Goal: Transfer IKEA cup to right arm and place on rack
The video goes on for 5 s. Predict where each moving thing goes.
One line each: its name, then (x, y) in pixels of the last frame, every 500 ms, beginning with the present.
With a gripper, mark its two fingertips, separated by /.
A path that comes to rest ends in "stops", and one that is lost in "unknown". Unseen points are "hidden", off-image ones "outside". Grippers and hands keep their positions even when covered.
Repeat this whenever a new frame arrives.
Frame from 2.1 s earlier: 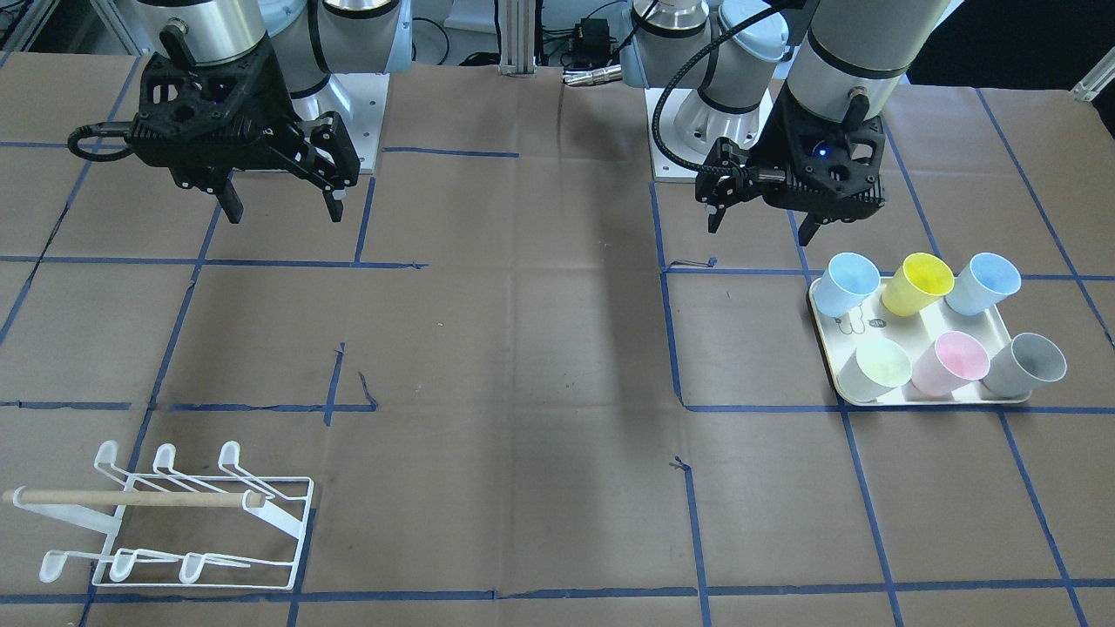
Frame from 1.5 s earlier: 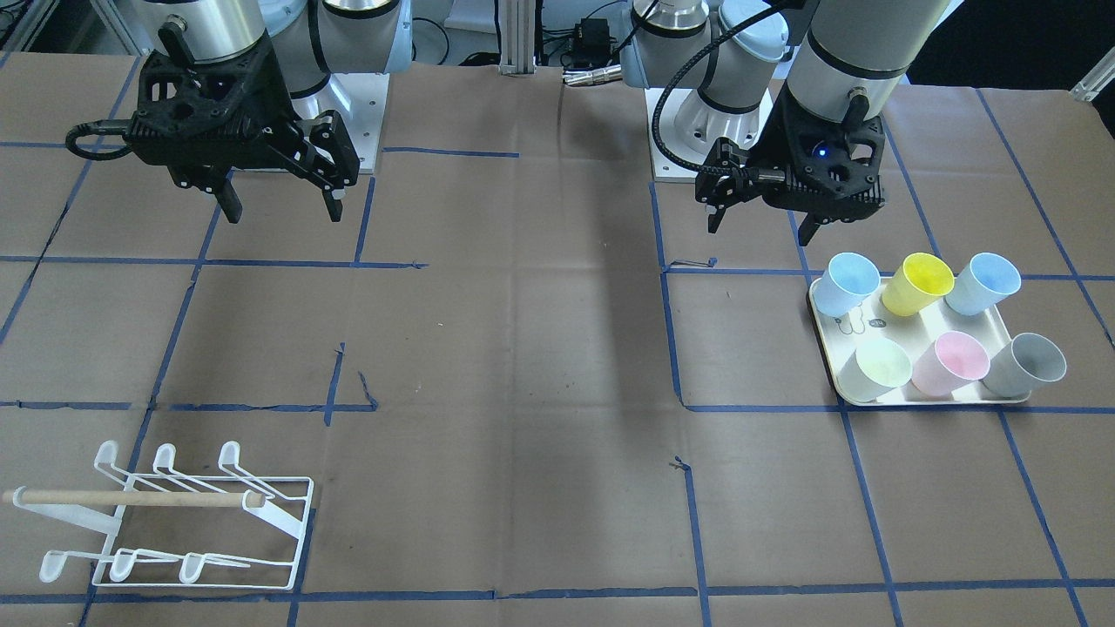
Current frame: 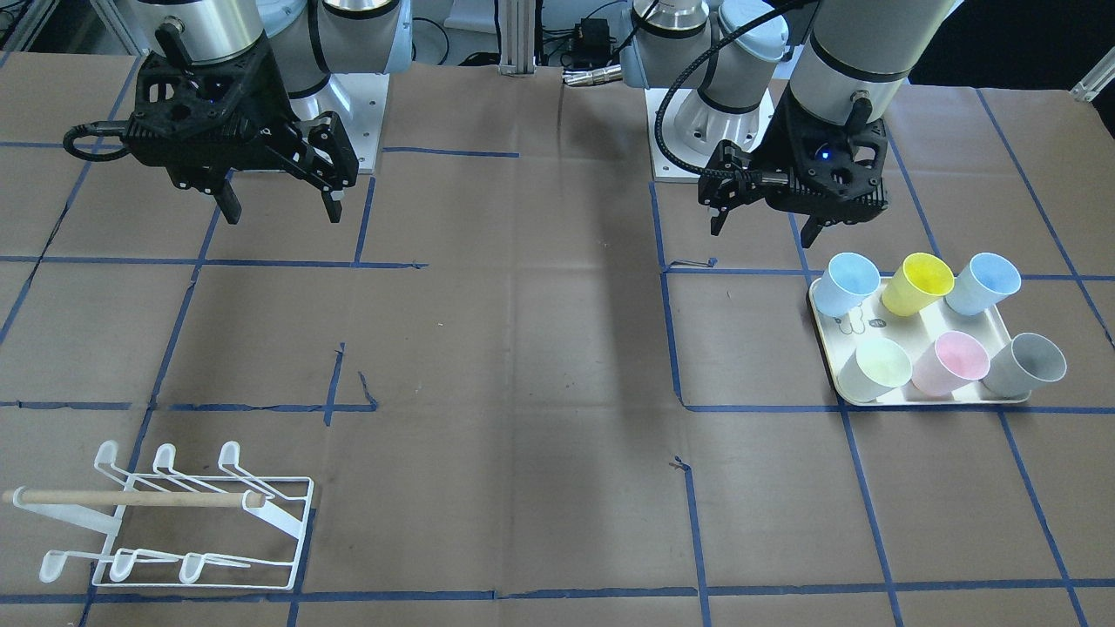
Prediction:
white cup: (873, 369) (873, 369) (873, 369) (873, 369) (873, 369) (873, 369) (873, 369) (875, 367) (885, 357) (897, 349) (923, 355)
robot's left gripper: (803, 243)/(722, 232) (871, 255)/(789, 243) (944, 268)/(864, 256) (941, 291)/(865, 281) (917, 319)/(851, 315) (890, 363)/(830, 361) (886, 368)/(828, 366) (870, 371)/(843, 370) (861, 362)/(859, 362) (885, 333)/(883, 333) (913, 334)/(910, 334)
robot's right gripper: (333, 216)/(243, 217) (334, 216)/(243, 217) (334, 216)/(243, 218) (335, 217)/(245, 218) (337, 217)/(247, 219) (342, 230)/(252, 232) (377, 281)/(290, 292) (405, 309)/(318, 326) (410, 312)/(348, 327) (400, 275)/(371, 299) (390, 245)/(381, 281)

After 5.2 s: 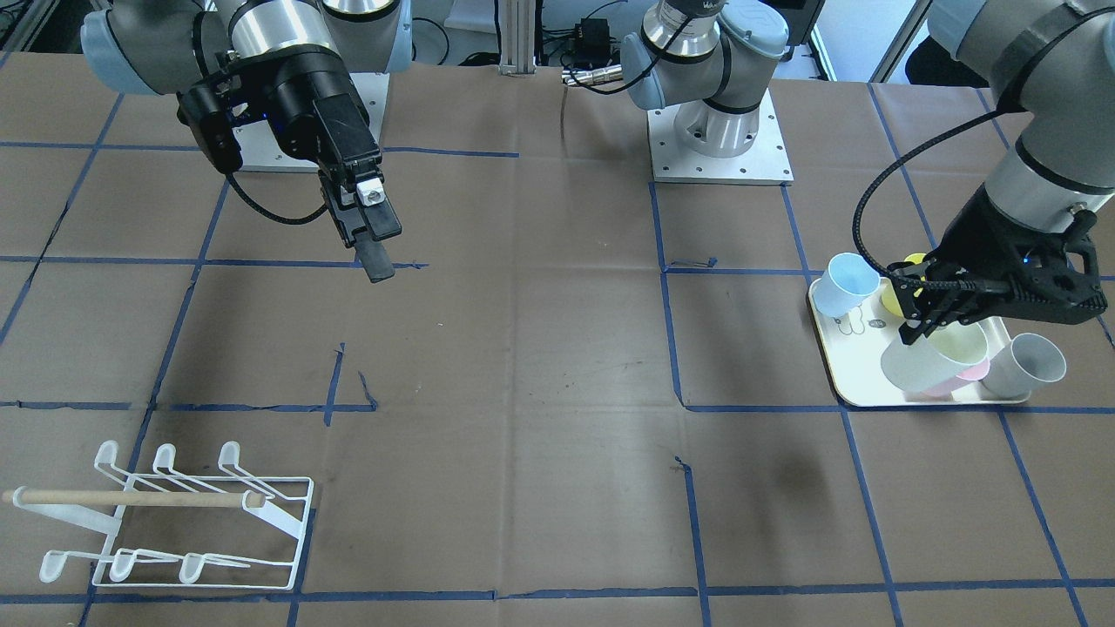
white cup: (932, 357) (878, 420) (741, 425) (625, 405) (556, 380) (528, 364) stops
robot's left gripper: (907, 341)/(905, 341) (863, 393)/(860, 392) (718, 395)/(716, 393) (610, 359)/(608, 357) (537, 336)/(535, 334) (525, 326)/(524, 324) stops
robot's right gripper: (386, 236)/(384, 275) (406, 206)/(411, 254) (428, 192)/(431, 243) (418, 228)/(424, 263) (384, 279)/(400, 291) (412, 302)/(423, 304) (448, 340)/(454, 335) (479, 371)/(483, 359) (494, 385)/(499, 368) (512, 397)/(515, 378) (520, 401)/(522, 385)

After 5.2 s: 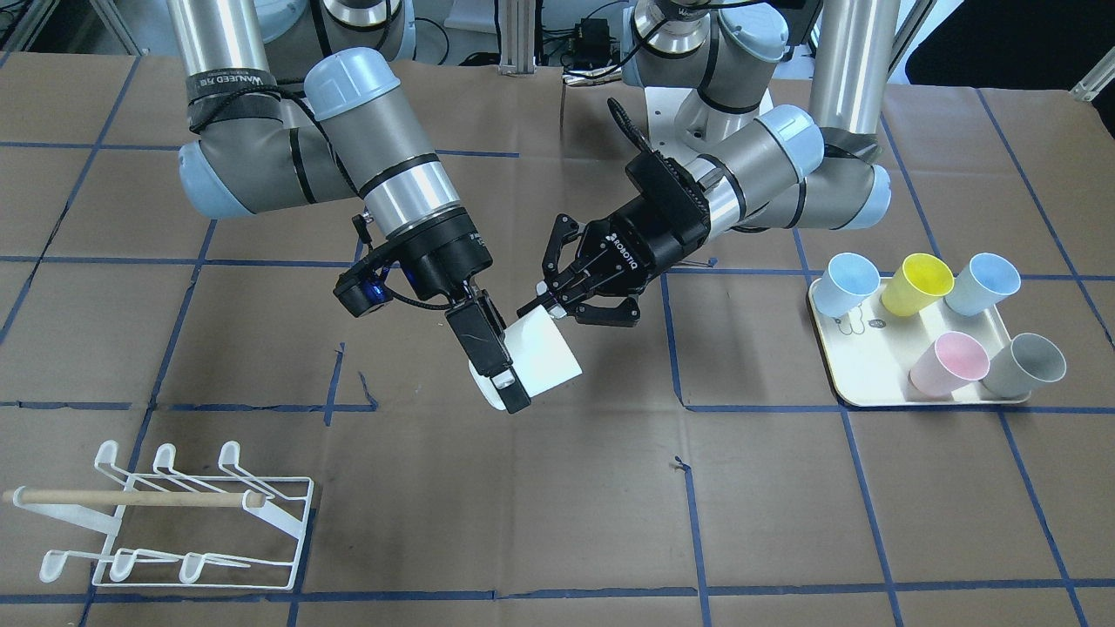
white cup: (526, 362) (525, 360) (525, 357) (488, 368) (382, 406) (276, 443) (157, 512) (71, 567) (114, 564) (151, 561) (170, 563)
robot's left gripper: (521, 324)/(519, 322) (536, 342)/(512, 308) (559, 354)/(511, 287) (650, 382)/(587, 315) (769, 451)/(686, 400) (834, 388)/(746, 365) (821, 286)/(737, 286) (800, 251)/(721, 253) (807, 234)/(733, 231) (855, 223)/(791, 216) (884, 223)/(822, 218)
robot's right gripper: (522, 401)/(524, 387) (523, 400)/(524, 386) (523, 399)/(524, 386) (506, 412)/(510, 398) (421, 449)/(423, 436) (285, 490)/(259, 487) (118, 550)/(62, 549) (68, 625)/outside (135, 606)/(73, 603) (164, 606)/(105, 602) (181, 604)/(124, 600)

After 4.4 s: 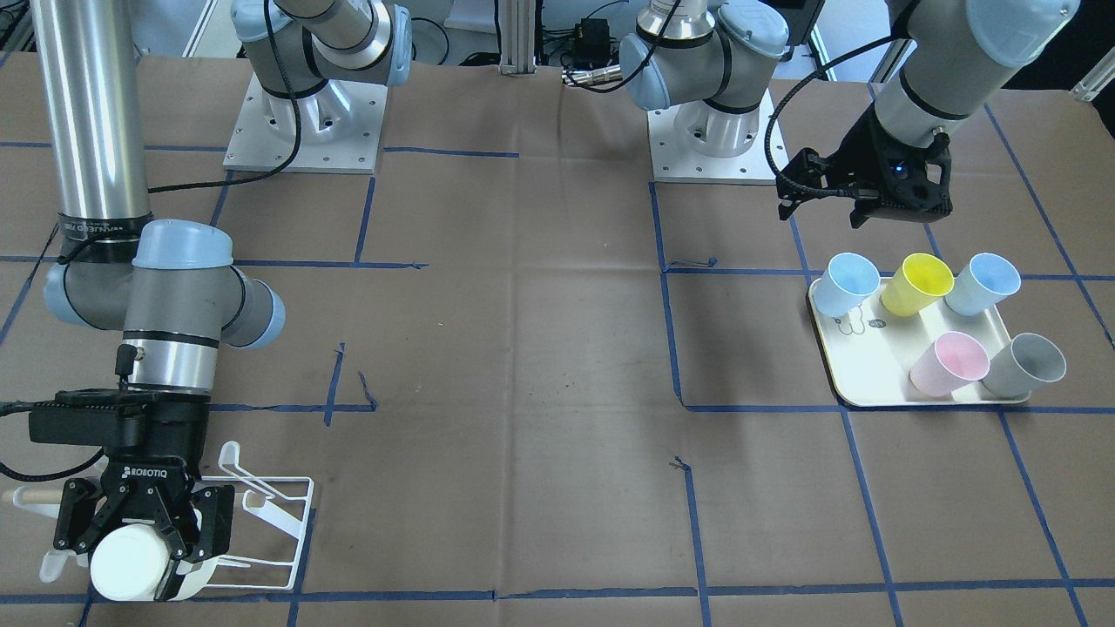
white cup: (150, 561) (165, 562) (202, 571) stops
light blue cup: (847, 284) (847, 284) (847, 284) (847, 284) (847, 284) (847, 284) (851, 287) (885, 281) (907, 307) (890, 405) (838, 482)
robot's left gripper: (847, 223)/(782, 216) (883, 221)/(821, 215) (878, 242)/(817, 241) (867, 261)/(811, 263) (858, 274)/(804, 276) (852, 280)/(806, 282) (840, 281)/(836, 281) (857, 268)/(856, 267) (934, 269)/(932, 269) (929, 345)/(926, 344) (804, 458)/(801, 456)
robot's right gripper: (161, 606)/(102, 602) (179, 605)/(122, 601) (195, 599)/(120, 592) (197, 593)/(109, 586) (189, 575)/(91, 571) (210, 515)/(96, 521) (228, 432)/(118, 452) (213, 362)/(109, 399) (284, 355)/(188, 396) (356, 313)/(317, 357) (388, 286)/(399, 307)

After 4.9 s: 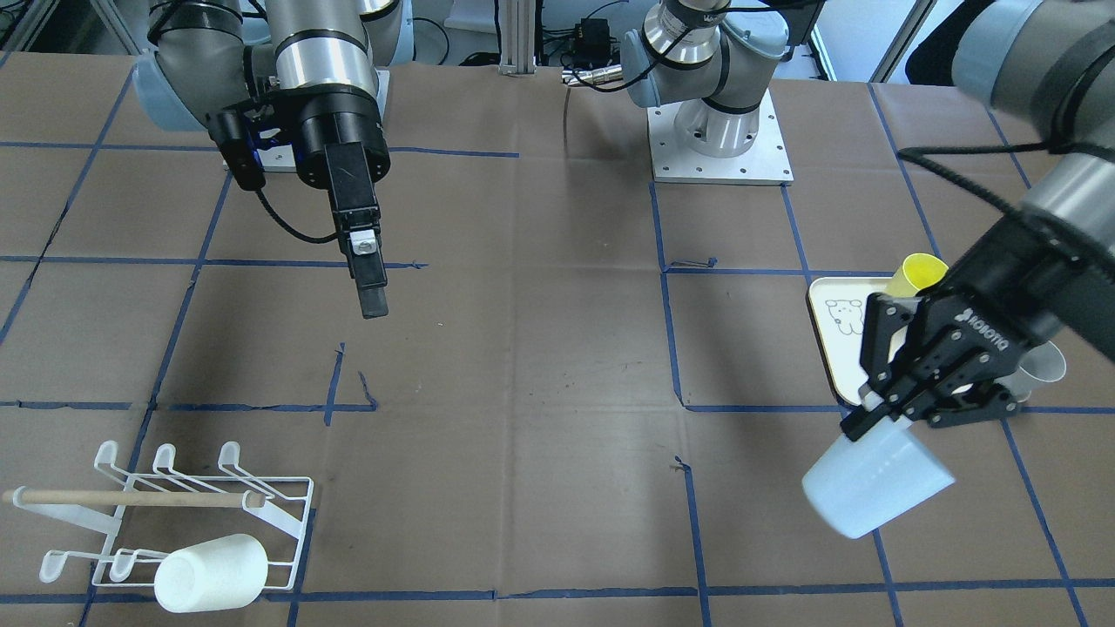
light blue cup: (876, 479) (723, 492) (638, 441) (568, 375) (549, 354) stops
robot's left gripper: (850, 437)/(847, 435) (685, 456)/(683, 454) (586, 378)/(584, 375) (548, 336)/(546, 334) (537, 322)/(536, 320) (537, 322)/(536, 320) (538, 323)/(536, 321) (537, 322)/(535, 320) (536, 321)/(535, 319) (537, 321)/(534, 318) (553, 340)/(534, 316)
robot's right gripper: (371, 287)/(376, 314) (420, 296)/(435, 304) (434, 319)/(445, 313) (458, 315)/(467, 306) (500, 316)/(503, 304) (527, 338)/(527, 323) (536, 360)/(534, 342) (537, 370)/(535, 349) stops

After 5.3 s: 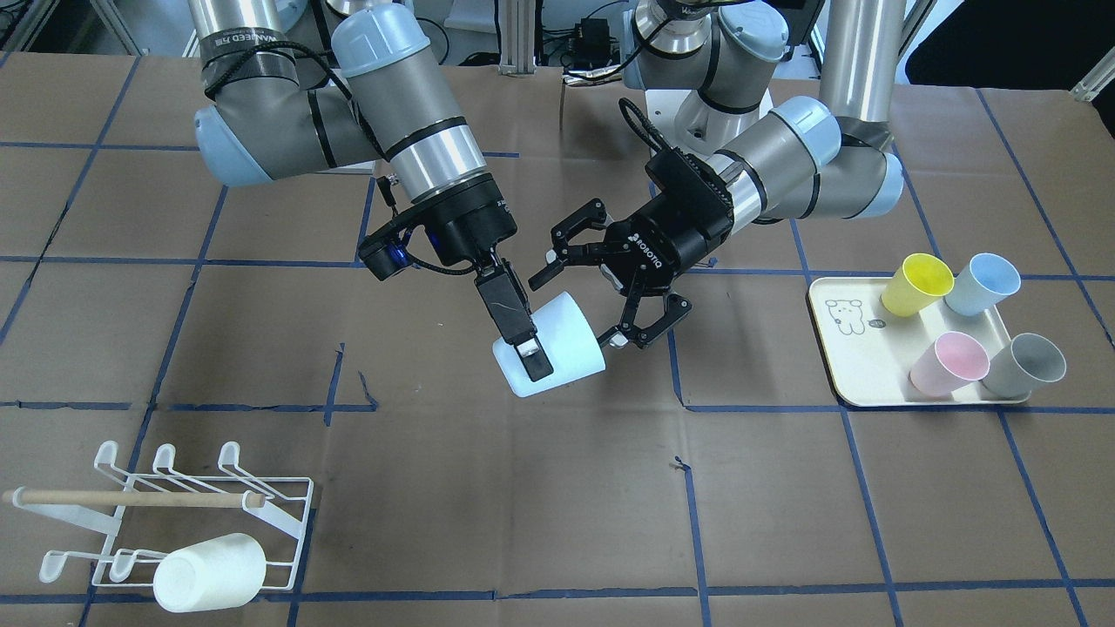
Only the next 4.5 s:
light blue cup: (549, 345) (456, 380) (363, 416) (301, 439) hidden hidden hidden (28, 583) (50, 577) (74, 571)
robot's left gripper: (576, 351)/(532, 296) (660, 372)/(597, 304) (761, 436)/(682, 384) (831, 454)/(744, 432) (814, 344)/(730, 341) (796, 245)/(716, 244) stops
robot's right gripper: (542, 371)/(539, 355) (531, 377)/(527, 363) (411, 426)/(408, 417) (240, 479)/(213, 474) (45, 527)/outside outside outside (38, 608)/outside (59, 596)/outside (72, 583)/outside

